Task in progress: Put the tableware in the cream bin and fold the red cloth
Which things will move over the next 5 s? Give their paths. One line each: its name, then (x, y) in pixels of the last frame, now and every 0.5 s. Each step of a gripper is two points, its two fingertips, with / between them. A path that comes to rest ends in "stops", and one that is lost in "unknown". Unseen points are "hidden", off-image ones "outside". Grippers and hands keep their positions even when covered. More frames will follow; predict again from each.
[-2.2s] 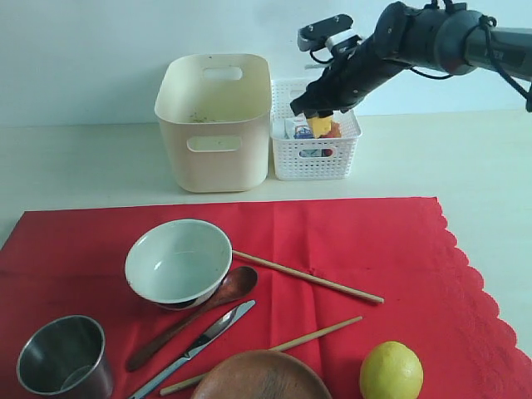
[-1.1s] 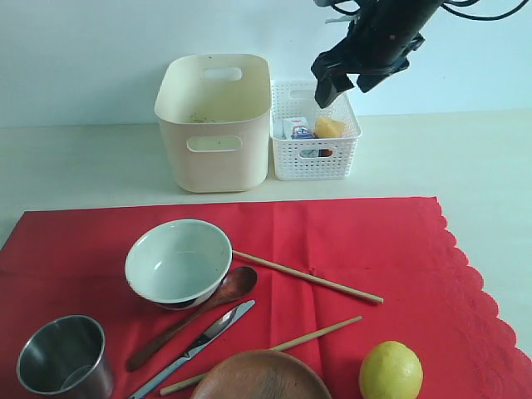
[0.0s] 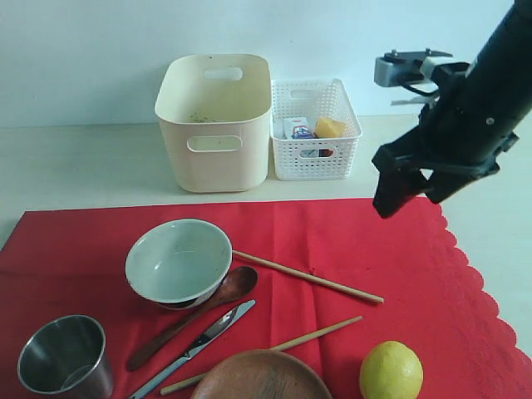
yellow lemon: (391, 373) (391, 373) (391, 373) (393, 374) (387, 336) (364, 238) (342, 140) (338, 104) (331, 109) (317, 131) (327, 134)
robot's right gripper: (377, 207)/(426, 195) (385, 341)/(436, 312) (369, 353)/(431, 326) (361, 394)/(430, 371) (375, 394)/(428, 373) (355, 305)/(407, 284) (309, 153)/(360, 137) (317, 108)/(364, 104) (297, 107)/(336, 99) (294, 132)/(329, 121) (306, 95)/(359, 77)

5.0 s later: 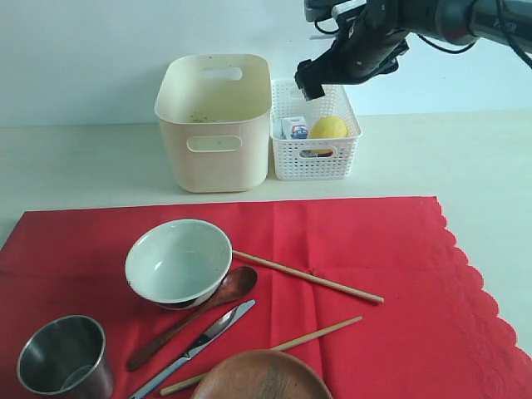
brown wooden plate: (261, 396) (261, 396) (261, 396) (261, 396) (261, 396) (261, 396) (261, 396) (263, 396) (270, 397) stops
robot's right gripper: (306, 95)/(359, 77) (319, 82)/(375, 63) (303, 85)/(359, 77) (289, 125)/(347, 114) (215, 246)/(273, 197) (194, 348)/(248, 271) outside/(189, 372) outside/(183, 395) outside outside outside/(158, 362)

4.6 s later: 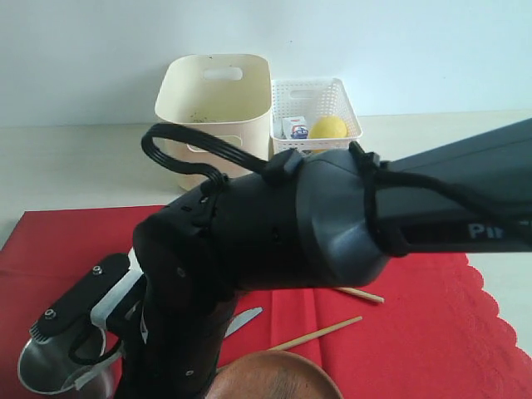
robot's right gripper: outside outside/(151, 363) outside/(136, 382) outside/(134, 390) outside/(122, 380) (111, 343)/(145, 283) (223, 149)/(259, 124) (300, 89)/(333, 78) (306, 82)/(335, 74) (295, 107)/(344, 94) (325, 114)/(381, 94)

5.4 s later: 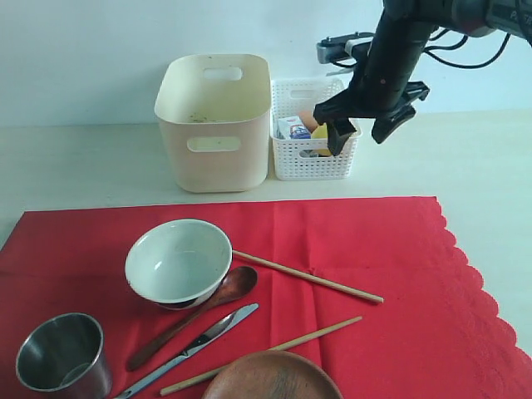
white ceramic bowl: (179, 263) (179, 263) (179, 263) (181, 263) (186, 260) (152, 149) (164, 66) (194, 63) (225, 77) (231, 105) (226, 126)
wooden spoon: (197, 315) (197, 315) (197, 315) (197, 315) (208, 317) (213, 318) stops
robot's right gripper: (331, 151)/(373, 140) (295, 153)/(334, 152) (233, 179)/(272, 163) (209, 246)/(245, 221) (220, 242)/(224, 239) (185, 131)/(188, 130) (199, 13)/(203, 11) outside (267, 47)/(270, 45) (235, 75)/(261, 46) (265, 22)/outside

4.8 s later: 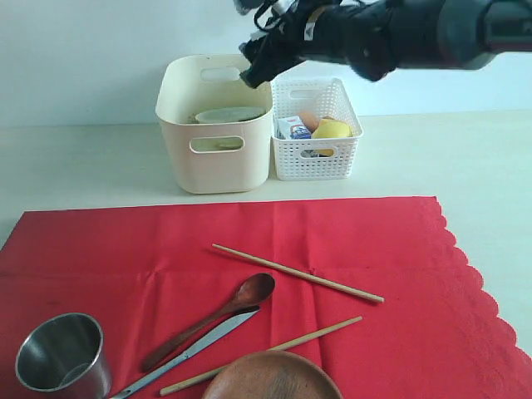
steel cup: (63, 359) (63, 359) (63, 359) (63, 359) (63, 359) (63, 345) (61, 273) (59, 200) (212, 42) (251, 58) (238, 91)
robot's right gripper: (245, 51)/(282, 14) (274, 5)/outside (162, 64)/(206, 39) (68, 236)/(109, 186) (54, 354)/(89, 294) (72, 354)/(97, 316) (85, 334)/(87, 331) (75, 176)/(78, 173) (226, 23)/(229, 22) (267, 50)/(270, 49) (250, 83)/(256, 81)

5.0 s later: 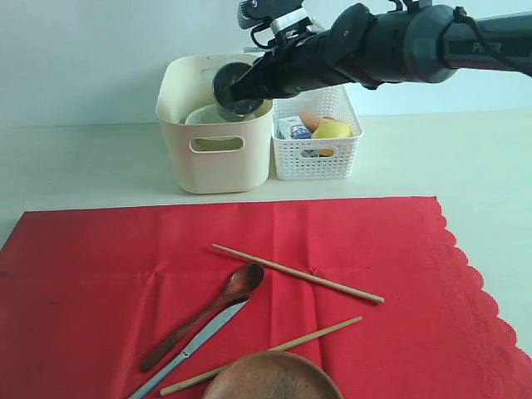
steel cup: (238, 91) (236, 108) (235, 124) (234, 137) hidden hidden hidden hidden hidden (234, 137) (234, 137)
wooden spoon: (207, 313) (207, 313) (207, 313) (207, 313) (207, 313) (207, 313) (200, 310) (205, 309) (180, 176) (226, 47) (241, 52)
robot's right gripper: (250, 83)/(256, 81) (233, 83)/(261, 72) (218, 64)/(247, 52) (215, 118)/(238, 102) (196, 243)/(204, 215) (212, 328)/(204, 295) (195, 334)/(189, 311) (191, 321)/(189, 313) (151, 180)/(153, 171) outside (226, 38)/(229, 34)

